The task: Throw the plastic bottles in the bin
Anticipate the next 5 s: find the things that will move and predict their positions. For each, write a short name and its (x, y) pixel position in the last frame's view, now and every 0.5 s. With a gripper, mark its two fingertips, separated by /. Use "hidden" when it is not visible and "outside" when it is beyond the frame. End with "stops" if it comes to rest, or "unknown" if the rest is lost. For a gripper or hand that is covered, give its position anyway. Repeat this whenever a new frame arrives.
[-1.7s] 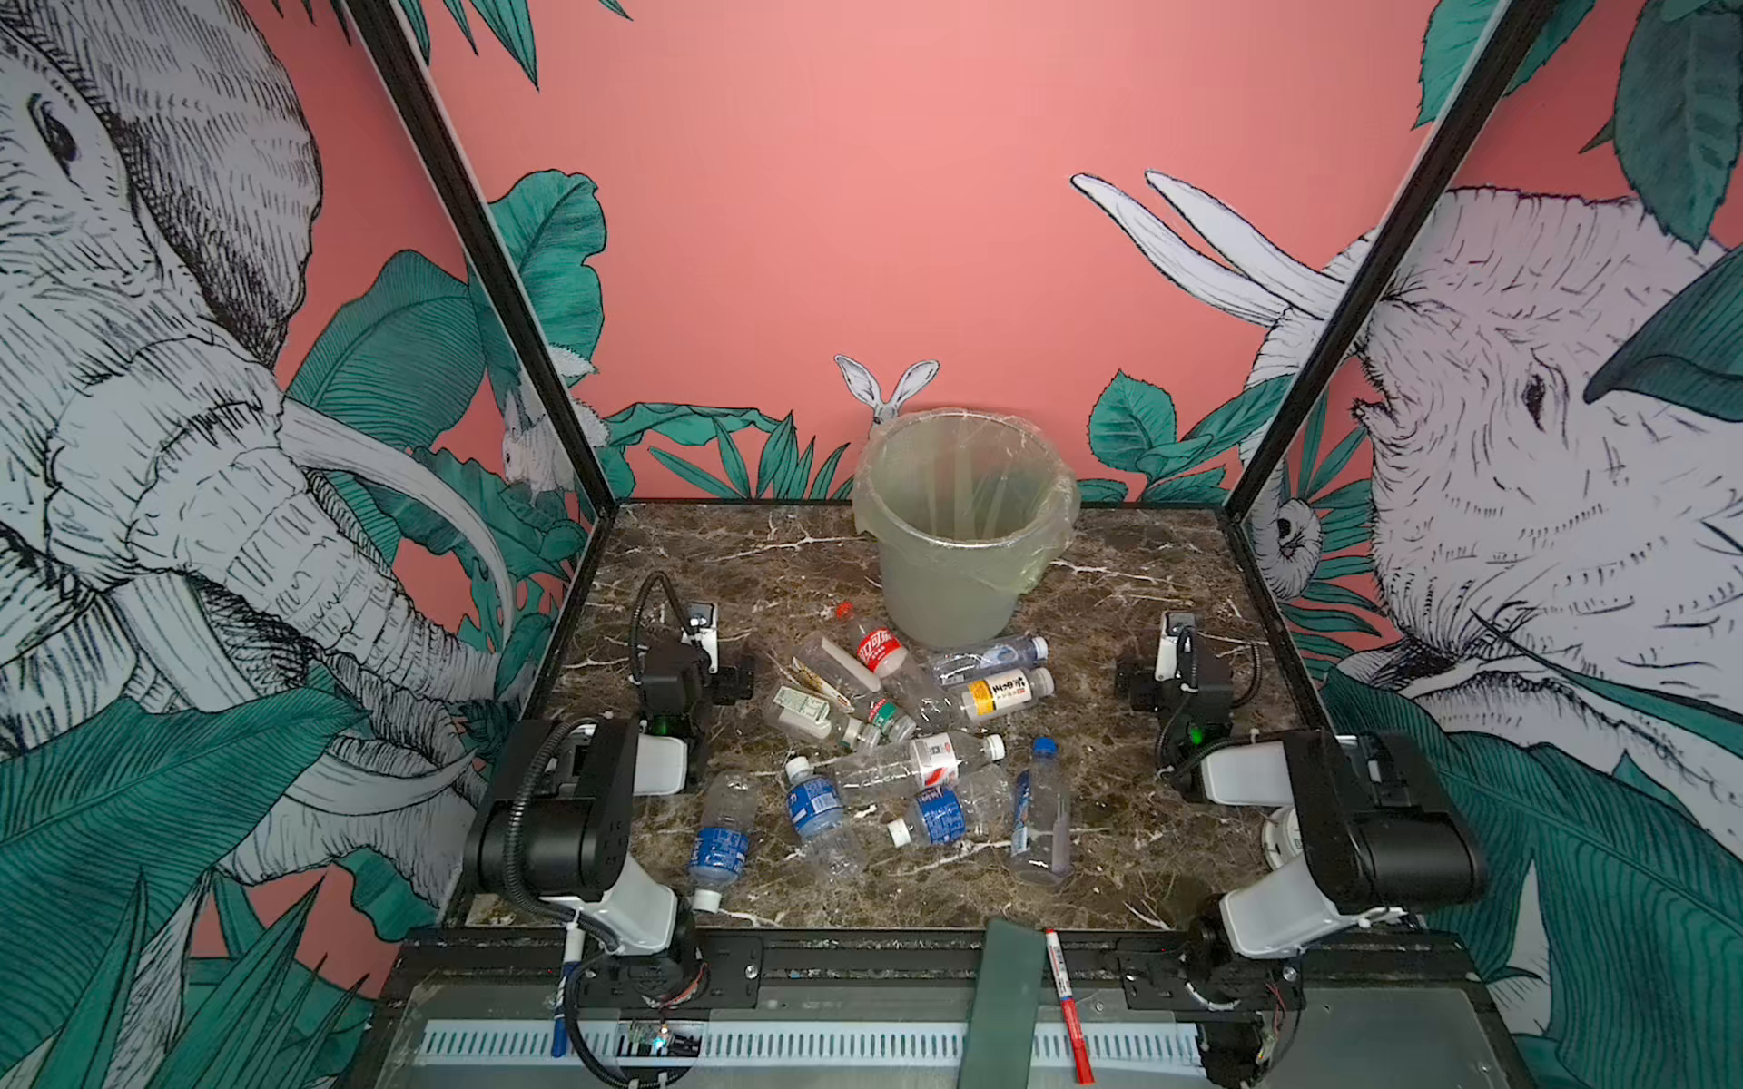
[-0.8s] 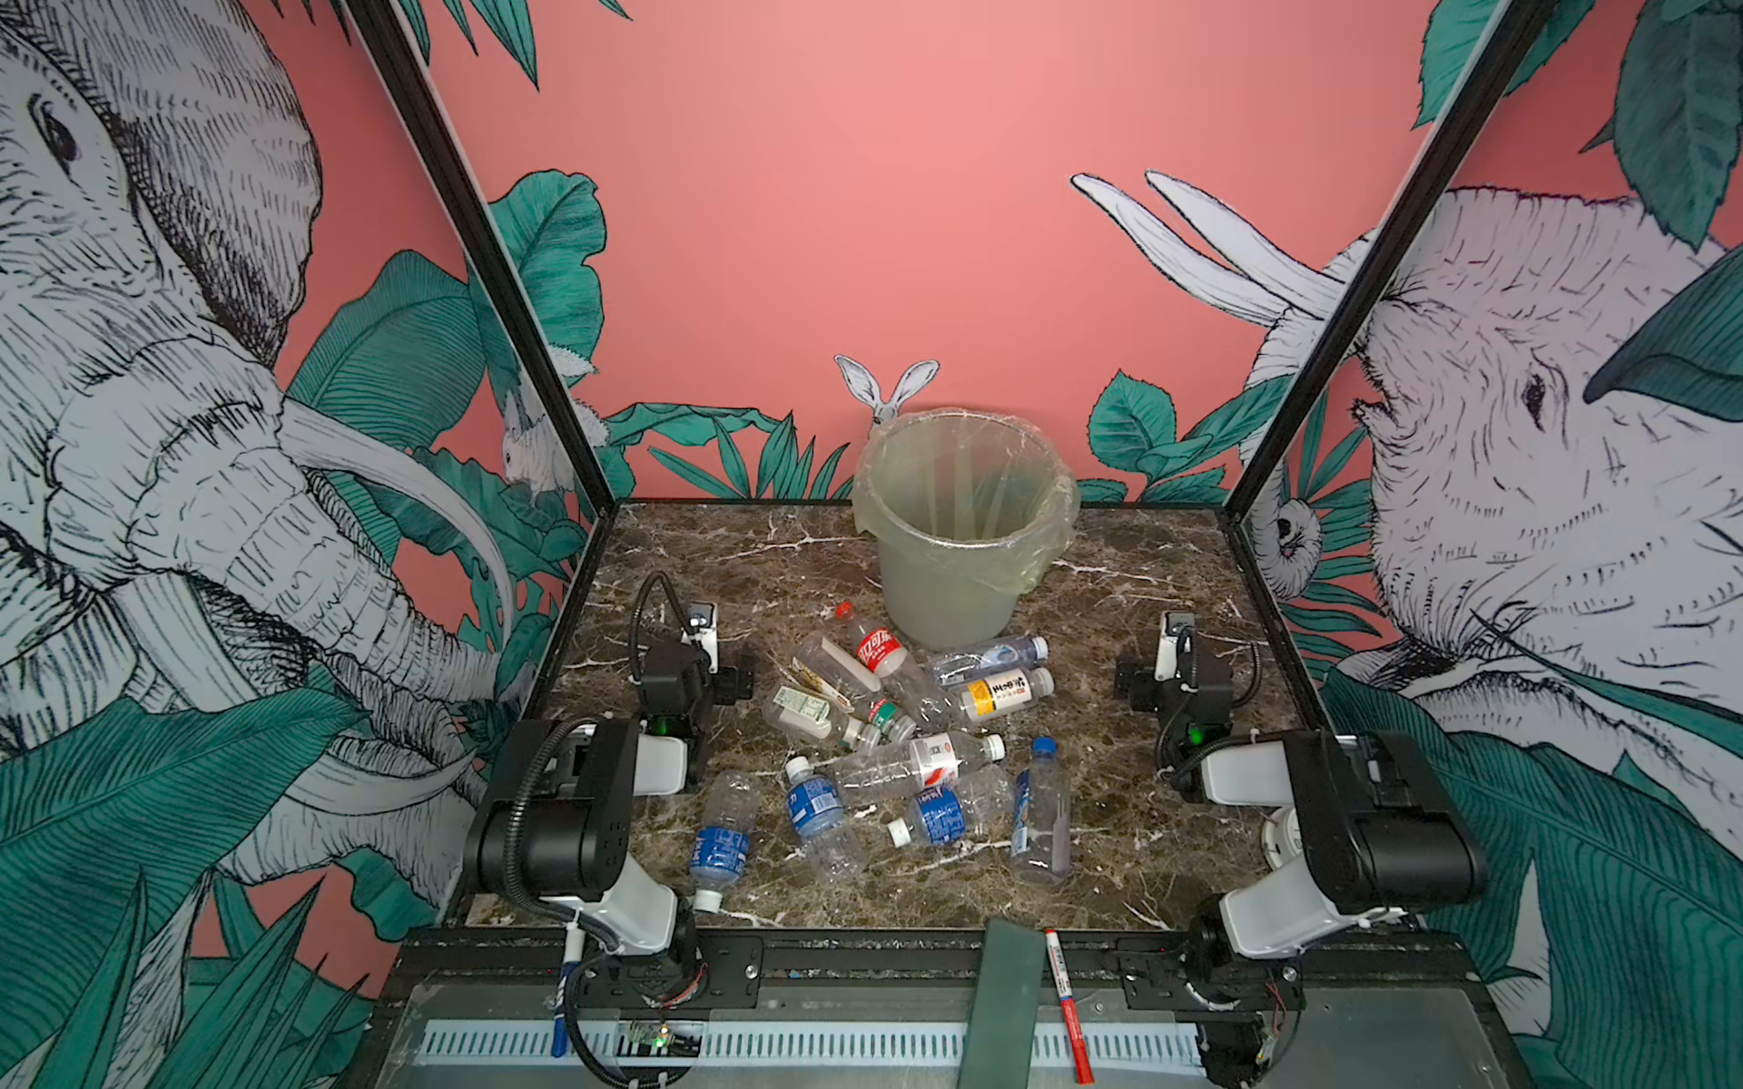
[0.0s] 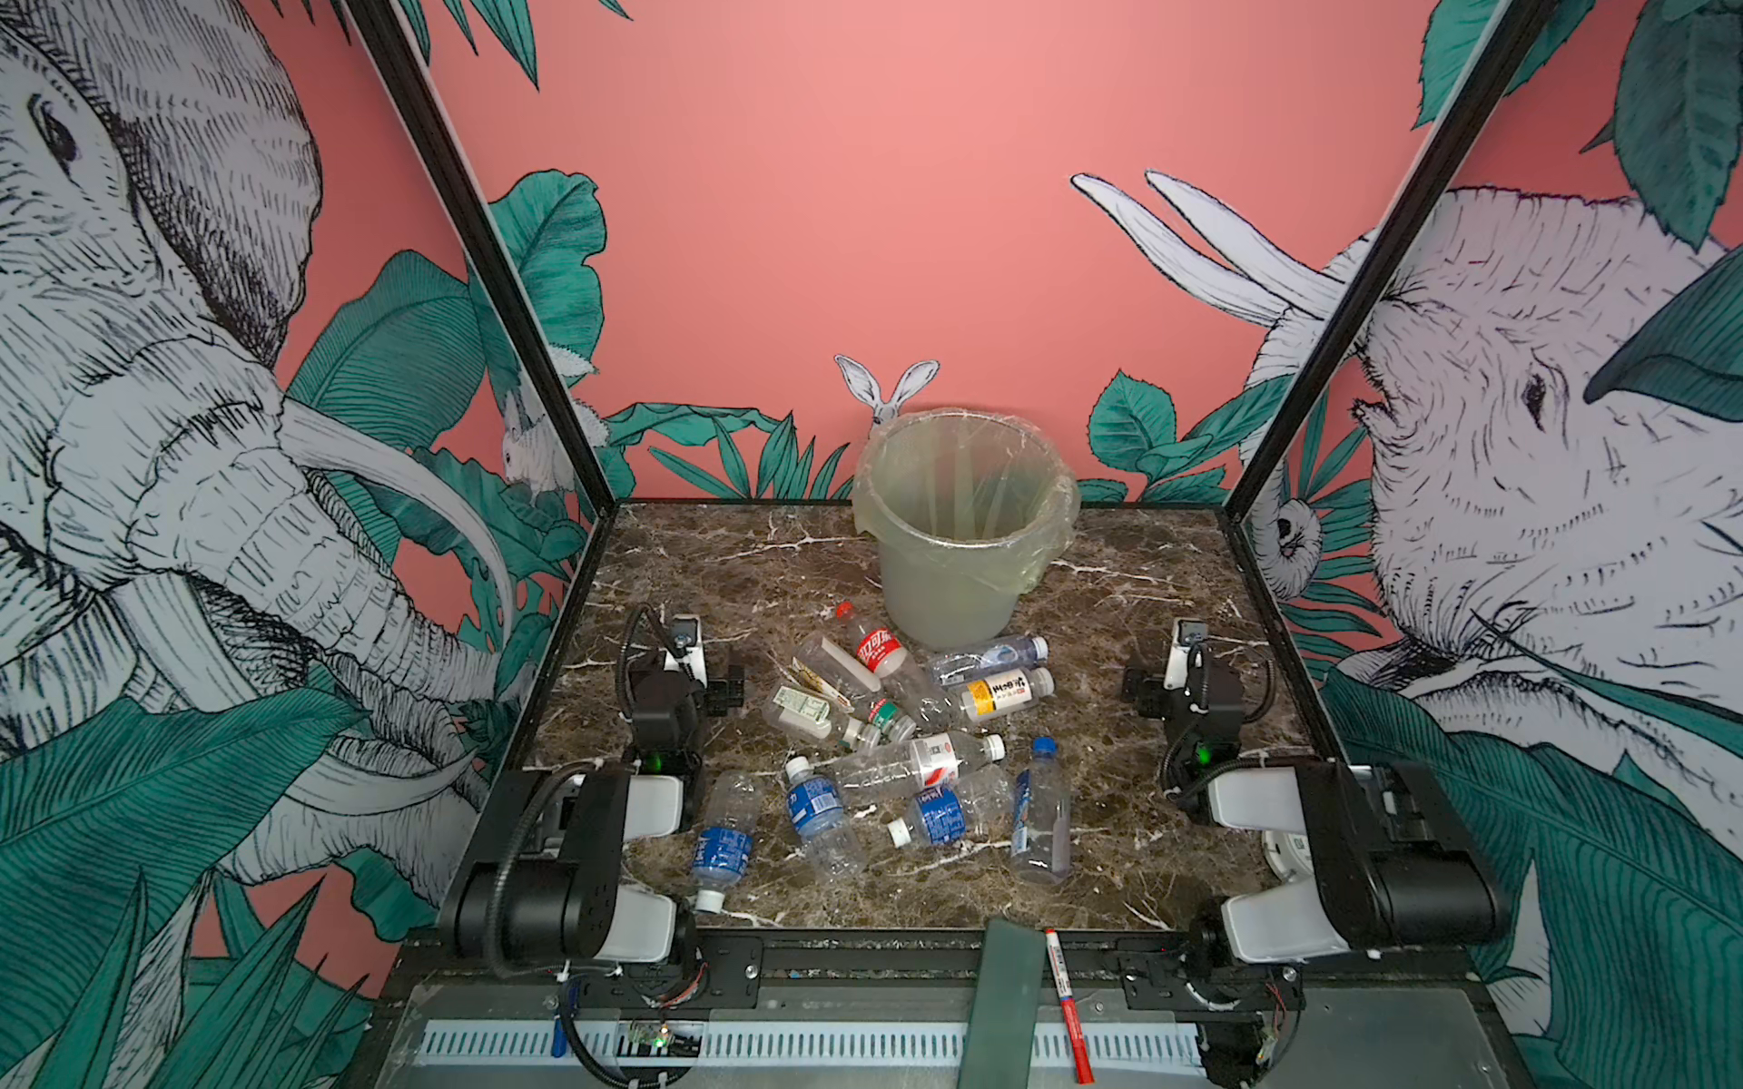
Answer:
clear bottle with blue cap: (1040, 811) (1040, 811) (1040, 811) (1040, 811) (1040, 811) (1038, 809) (1036, 806) (1040, 800) (1048, 788) (1057, 759) (1033, 623)
left gripper: (741, 664)/(730, 681) (768, 670)/(756, 688) (795, 677)/(782, 695) (827, 693)/(812, 711) (847, 705)/(831, 721) stops
right gripper: (1125, 667)/(1138, 678) (1100, 679)/(1116, 688) (1075, 692)/(1094, 698) (1039, 736)/(1075, 735) (1007, 784)/(1065, 779) (1002, 803)/(1065, 798) (1007, 812)/(1065, 807) (1012, 811)/(1068, 805) (1021, 804)/(1076, 799) (1032, 785)/(1085, 779) (1008, 652)/(1059, 647)

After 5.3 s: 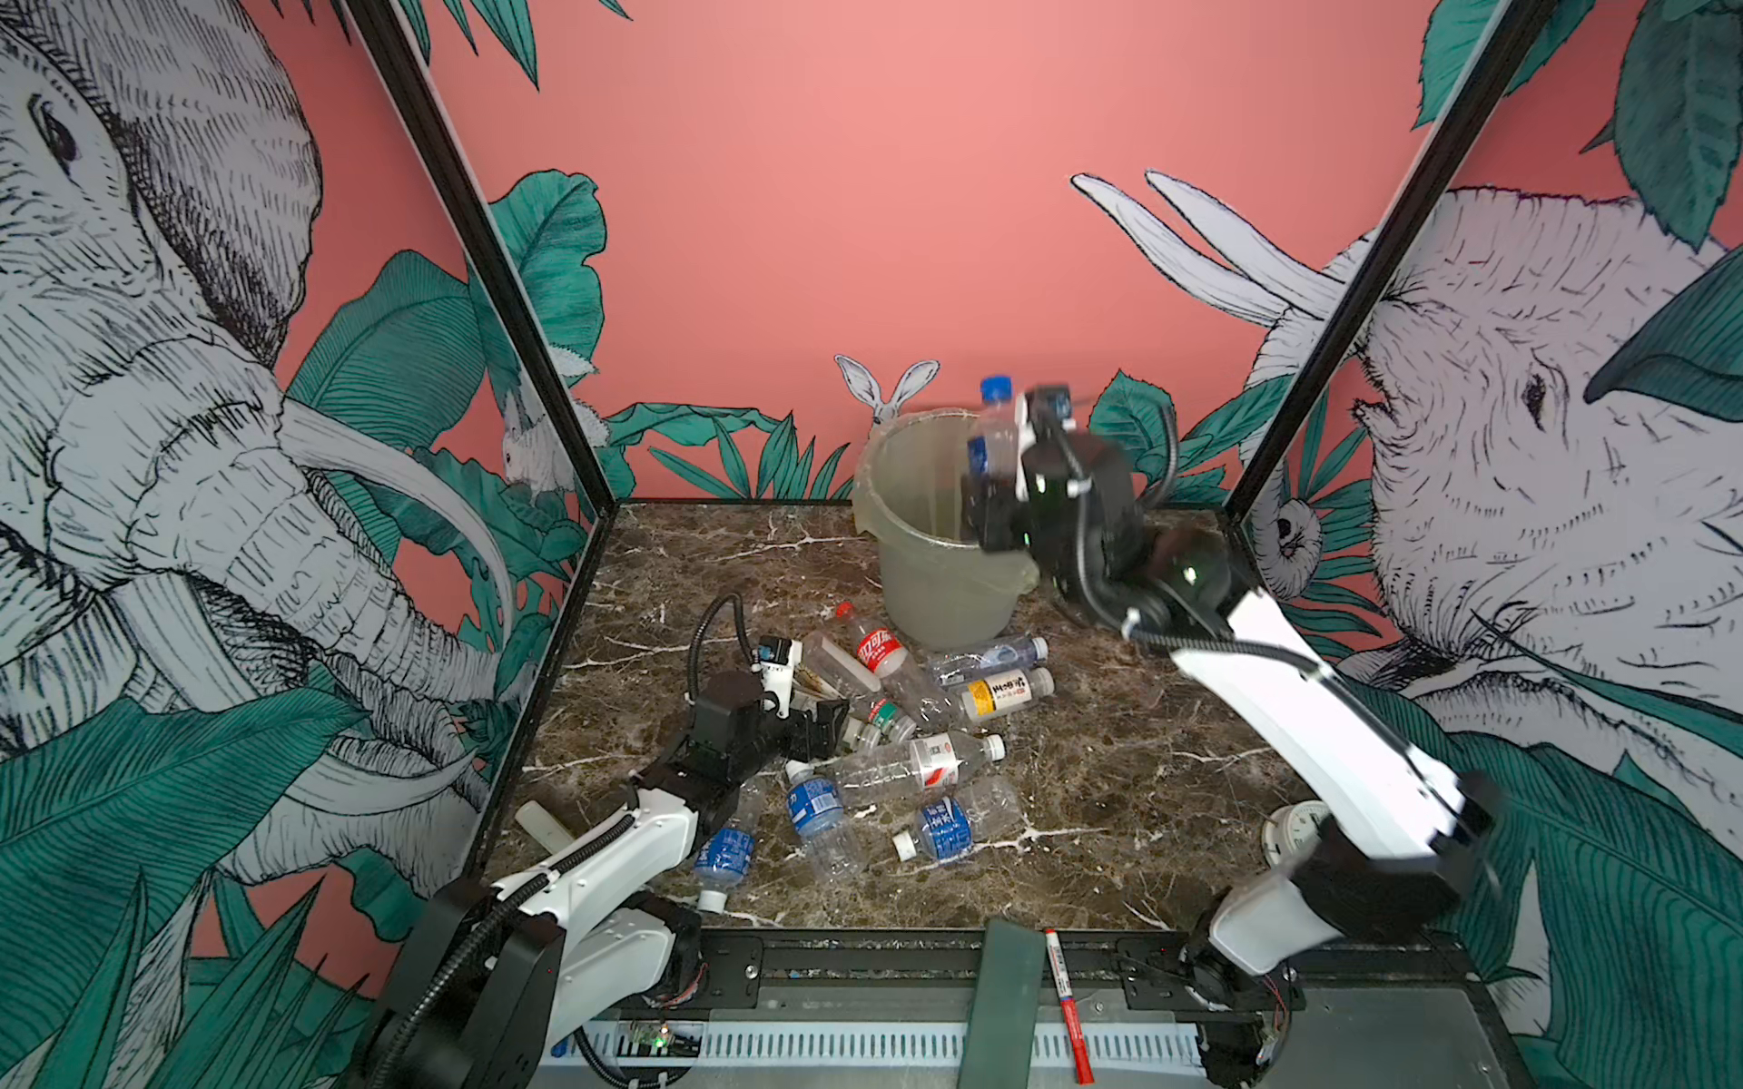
left gripper: (850, 702)/(833, 721) (844, 697)/(828, 716) (844, 694)/(828, 713) (833, 697)/(812, 711) (779, 745)/(812, 745) (741, 790)/(798, 798) (724, 814)/(787, 822) (716, 825)/(779, 836) stops
right gripper: (967, 482)/(1019, 479) (978, 482)/(1013, 485) (1043, 566)/(1070, 572) (1065, 659)/(1087, 667) (1069, 657)/(1089, 665) (1065, 656)/(1084, 664) stops

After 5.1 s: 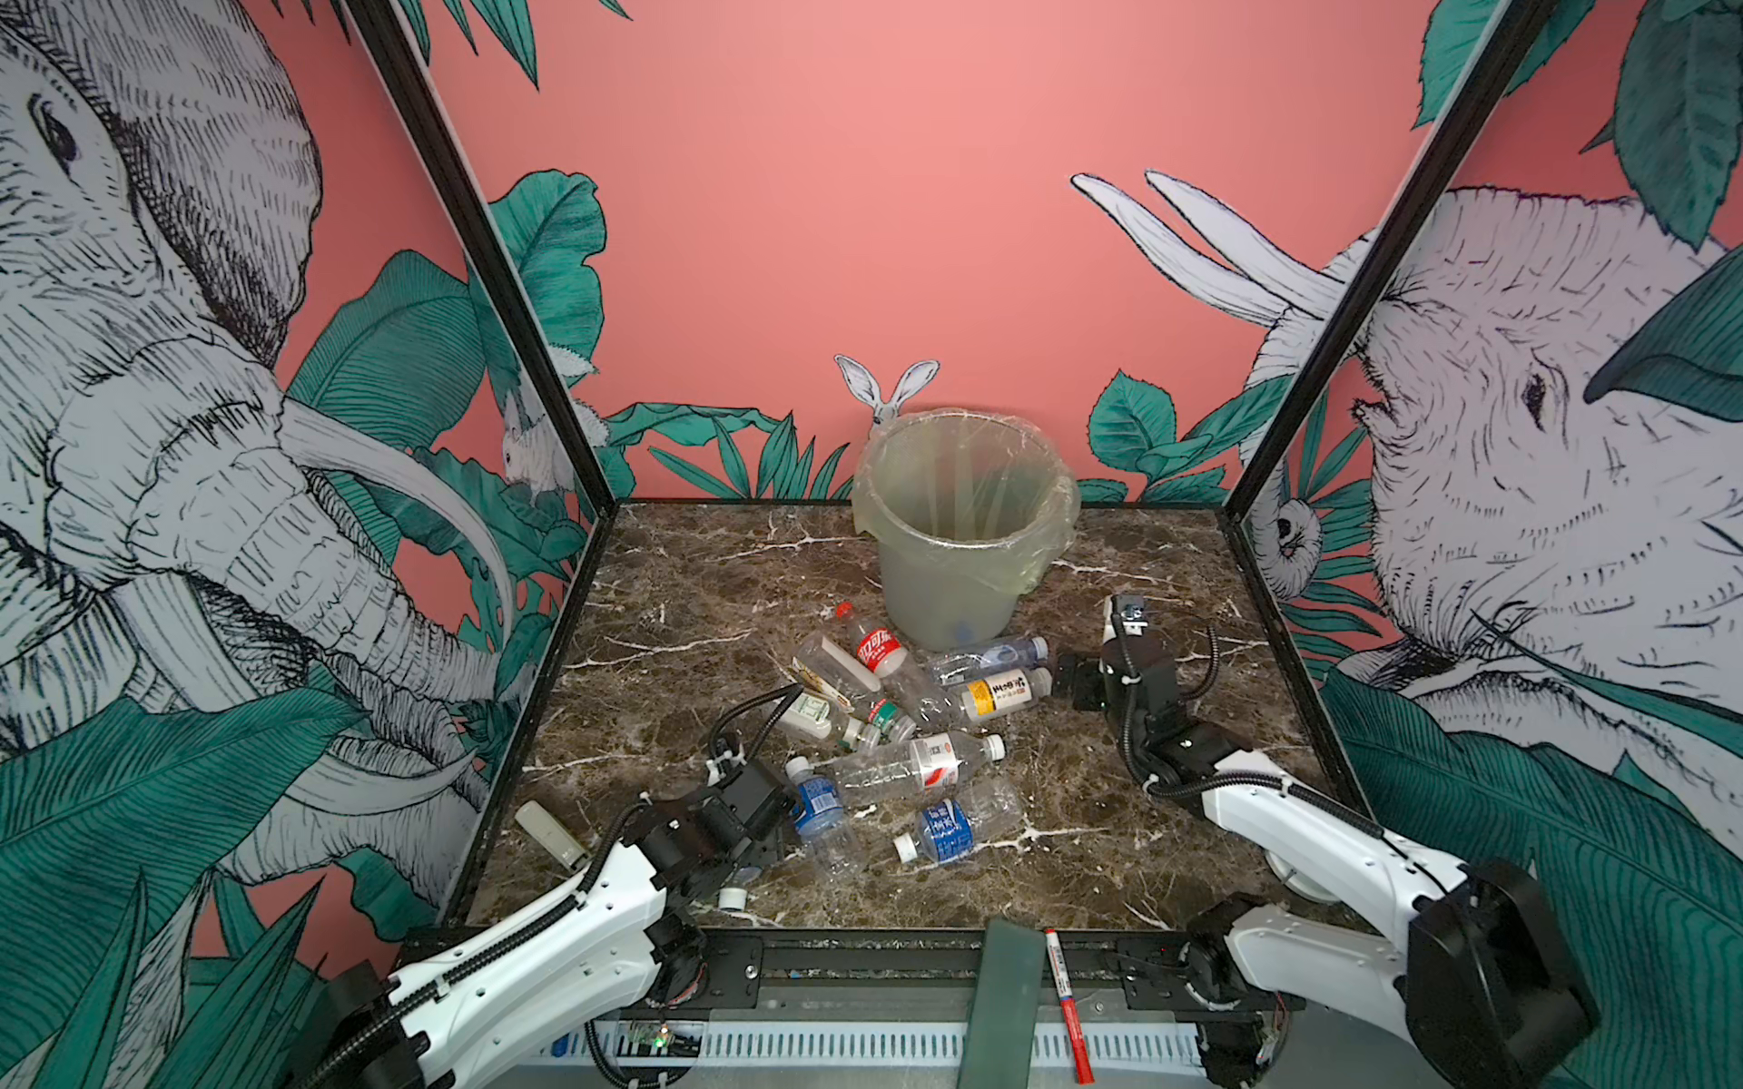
blue-label bottle with white cap: (746, 836) (750, 829) (759, 803) (793, 742) (858, 629) hidden hidden hidden hidden hidden hidden
left gripper: (722, 830)/(773, 839) (726, 823)/(777, 831) (734, 797)/(786, 805) (767, 747)/(819, 756) (834, 620)/(883, 632) (864, 522)/(899, 528) (888, 469)/(914, 470) (877, 588)/(907, 591) (840, 678)/(871, 681) (799, 741)/(843, 740) (789, 794)/(845, 788)

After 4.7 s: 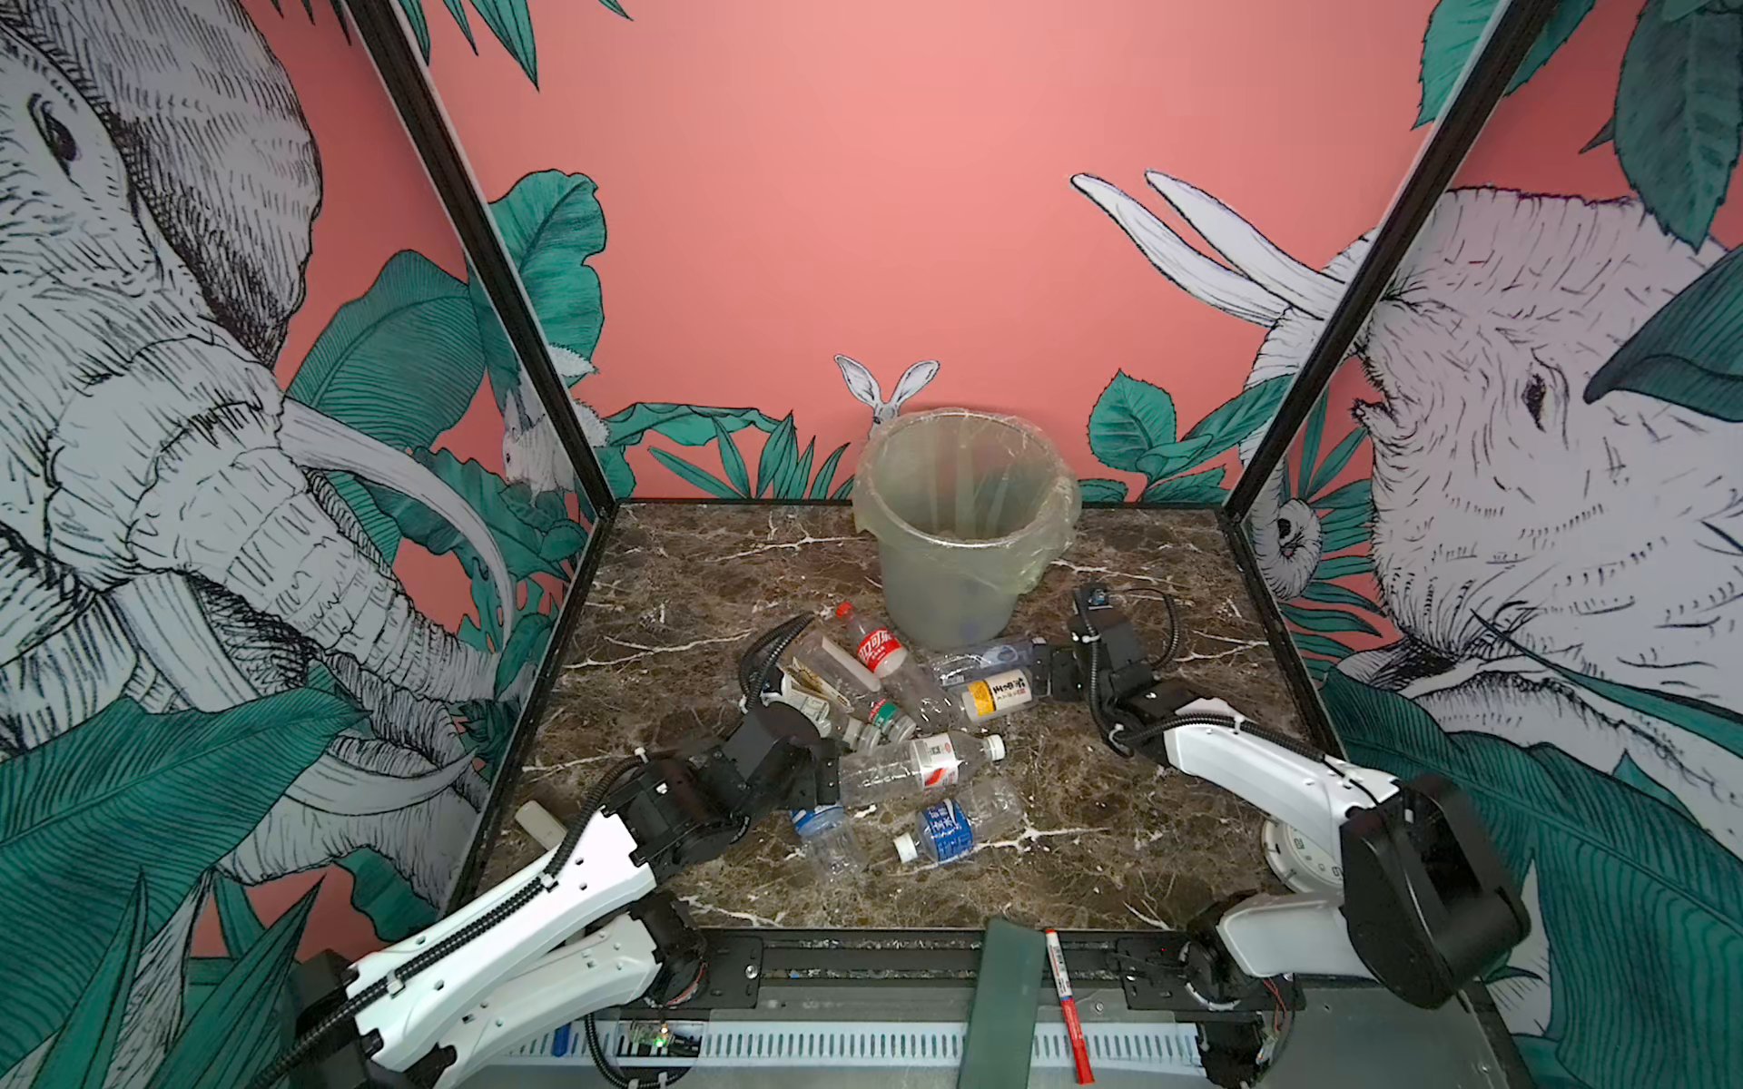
blue-label bottle with white cap: (823, 825) (823, 825) (823, 825) (821, 826) (818, 828) (812, 828) (812, 828) (803, 817) (813, 751) (850, 638) (889, 534)
left gripper: (787, 770)/(839, 765) (790, 814)/(850, 809) (790, 824)/(851, 819) (790, 831)/(851, 826) (789, 833)/(848, 828) (787, 833)/(842, 828) (787, 833)/(842, 828) (778, 822)/(831, 819) (788, 758)/(839, 760) (824, 650)/(874, 655) (862, 544)/(910, 552)

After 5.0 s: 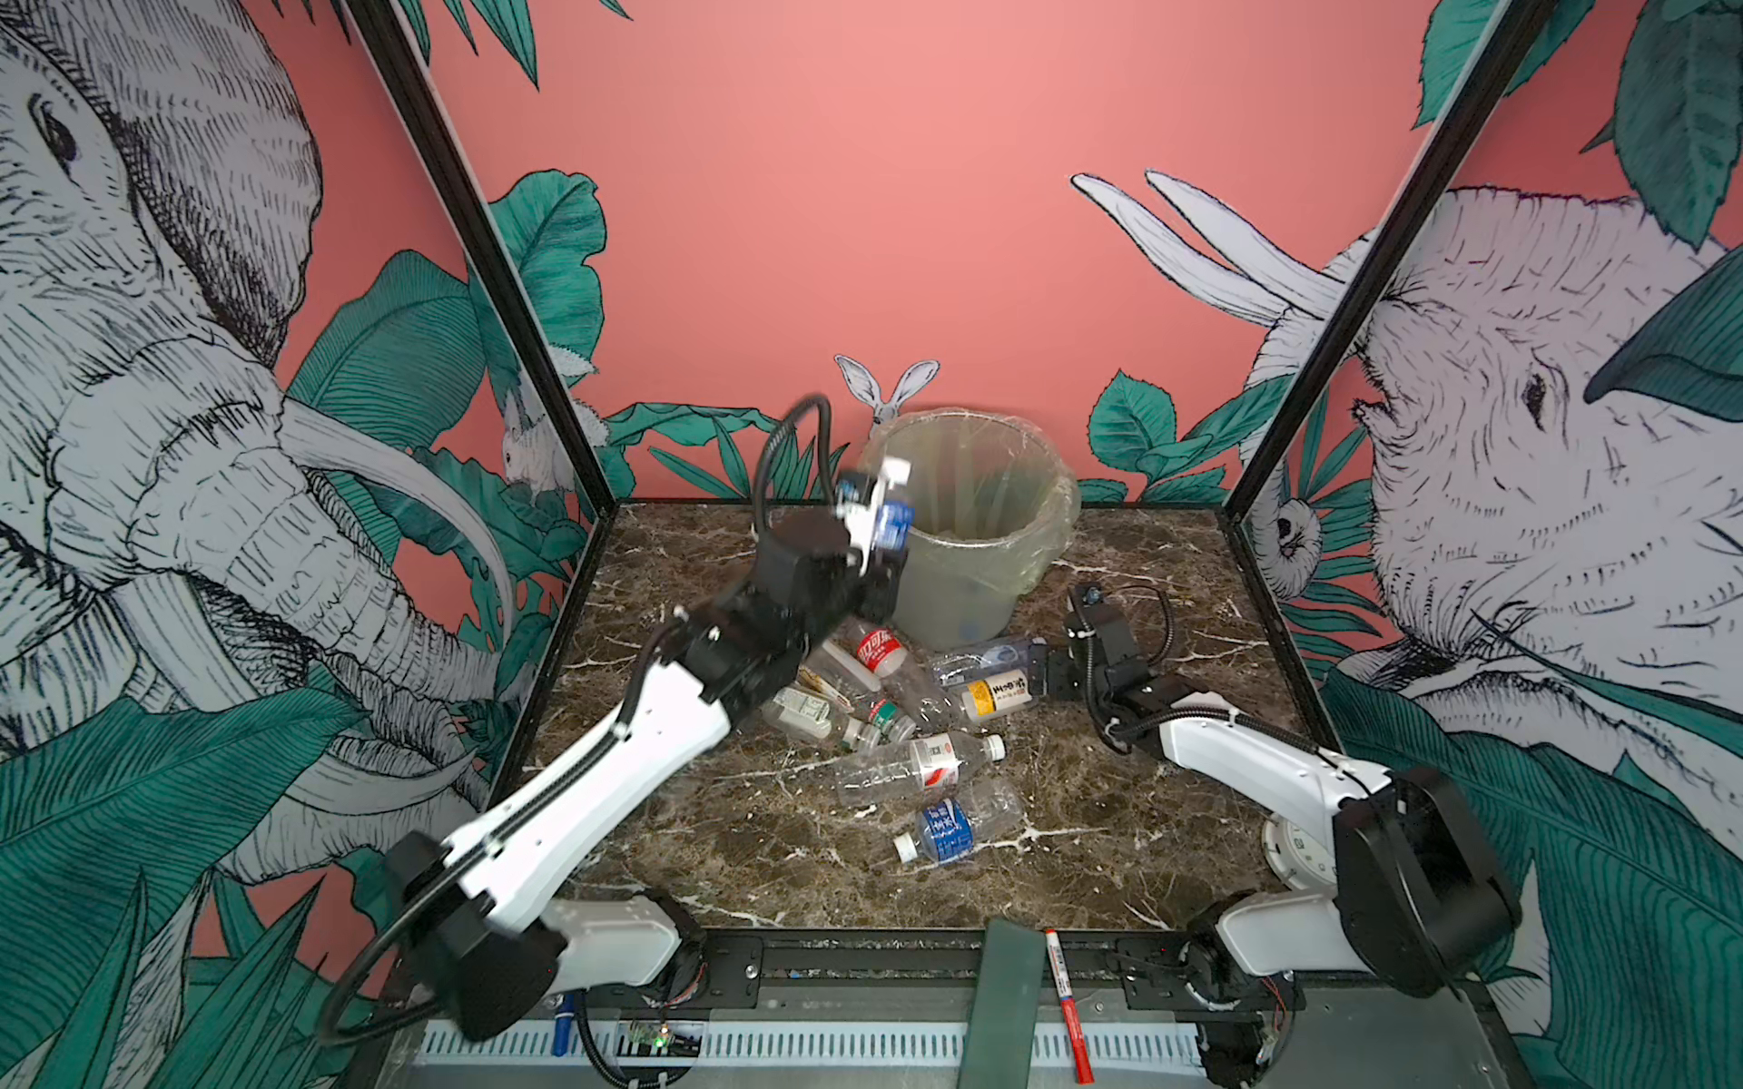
blue-label bottle with white cap: (885, 534) (949, 543) hidden hidden hidden hidden hidden hidden hidden hidden hidden
blue-label bottle with white cap: (959, 822) (959, 822) (959, 822) (959, 822) (959, 822) (959, 822) (959, 822) (960, 822) (977, 827) (1004, 829) (1038, 812)
left gripper: (858, 550)/(907, 558) (912, 459)/(946, 465) (880, 506)/(910, 507) (858, 591)/(883, 593) (851, 638)/(873, 641) stops
right gripper: (1029, 643)/(1043, 664) (1027, 643)/(1041, 664) (1022, 645)/(1038, 664) (1002, 683)/(1024, 693) (980, 741)/(1008, 743) (955, 782)/(990, 798) (942, 797)/(978, 832) (947, 800)/(978, 841) (964, 803)/(998, 841) (991, 802)/(1031, 834) (1027, 784)/(1068, 814)

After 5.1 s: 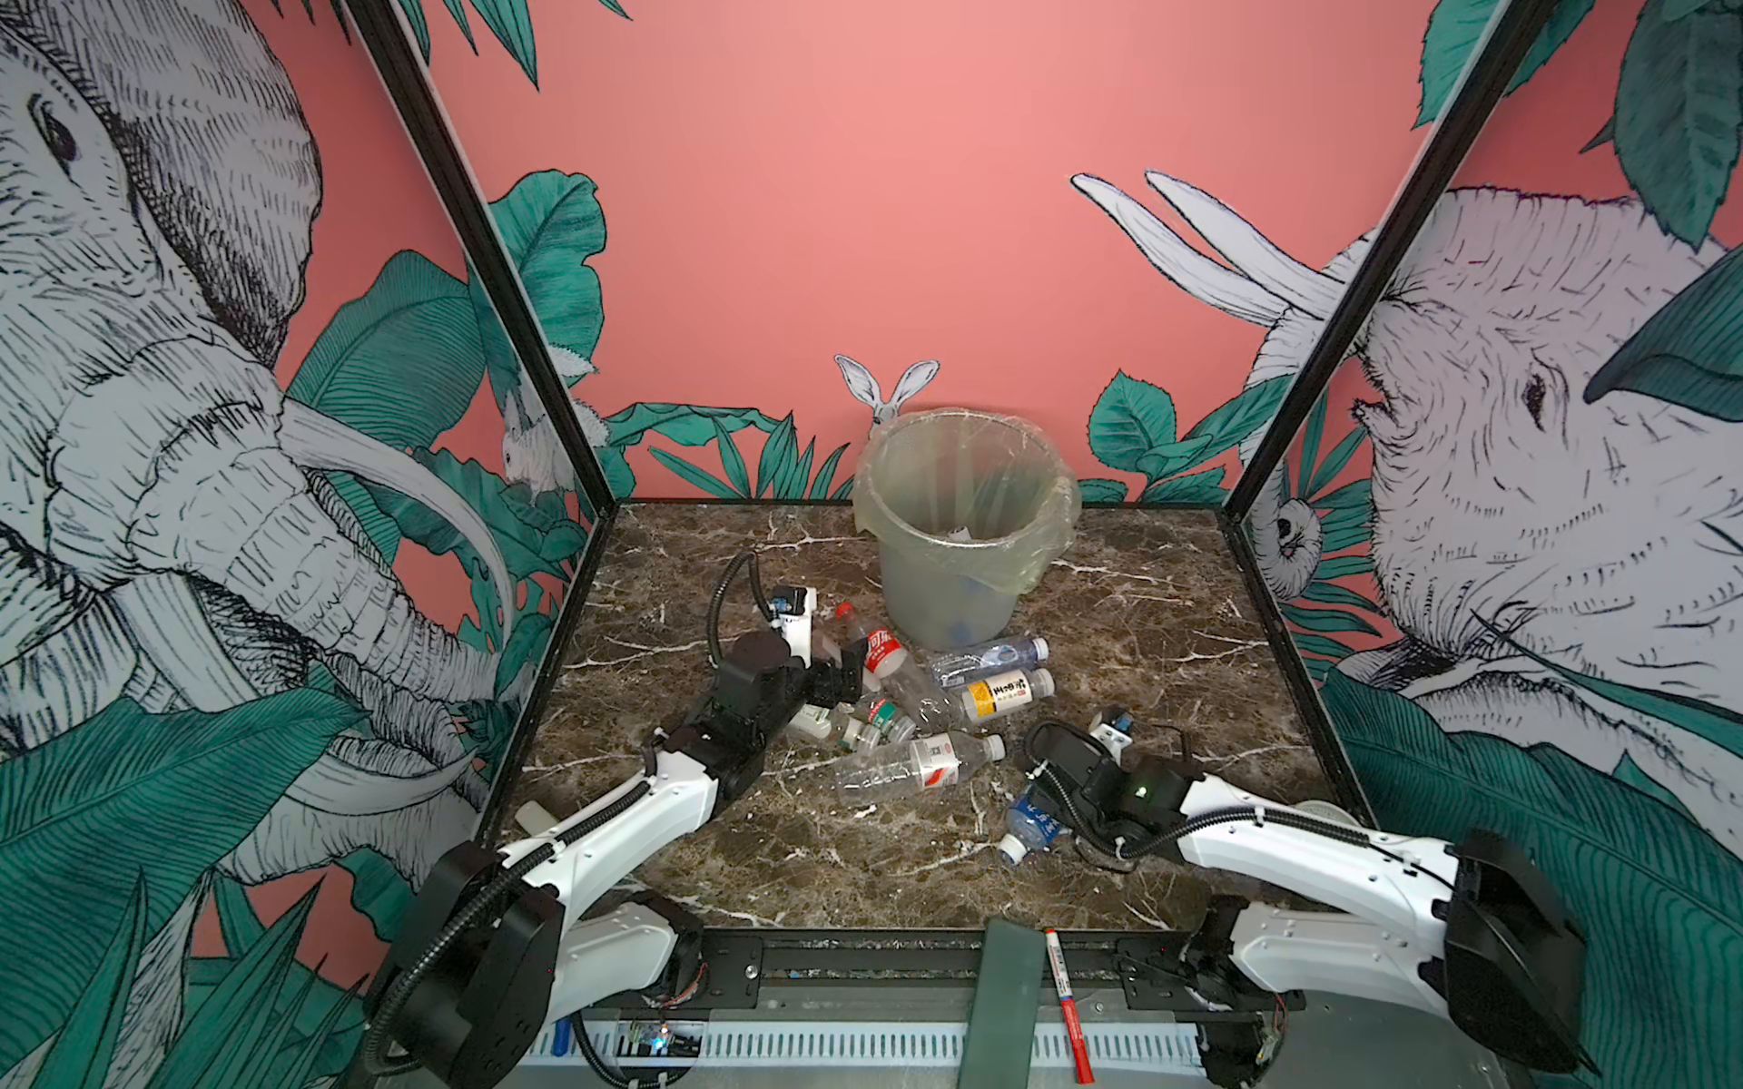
blue-label bottle with white cap: (1049, 806) (1051, 800) (1040, 797) (1035, 796) (1047, 797) (1059, 799) (1063, 772) (987, 519) (949, 477) (945, 493) (945, 495)
left gripper: (847, 643)/(869, 645) (847, 643)/(869, 645) (847, 643)/(869, 645) (847, 643)/(869, 646) (848, 646)/(870, 649) (849, 649)/(871, 652) (850, 651)/(871, 653) (850, 651)/(871, 653) (850, 653)/(871, 656) (854, 656)/(876, 658) (884, 694)/(908, 699)
right gripper: (1038, 779)/(1079, 809) (1038, 765)/(1081, 792) (1017, 765)/(1065, 775) (1005, 767)/(1057, 764) (1017, 775)/(1069, 770) (1029, 783)/(1081, 776) (1033, 765)/(1084, 759) (957, 464)/(1011, 466) (1014, 433)/(1044, 441) (1048, 554)/(1070, 562) (1061, 643)/(1083, 651)

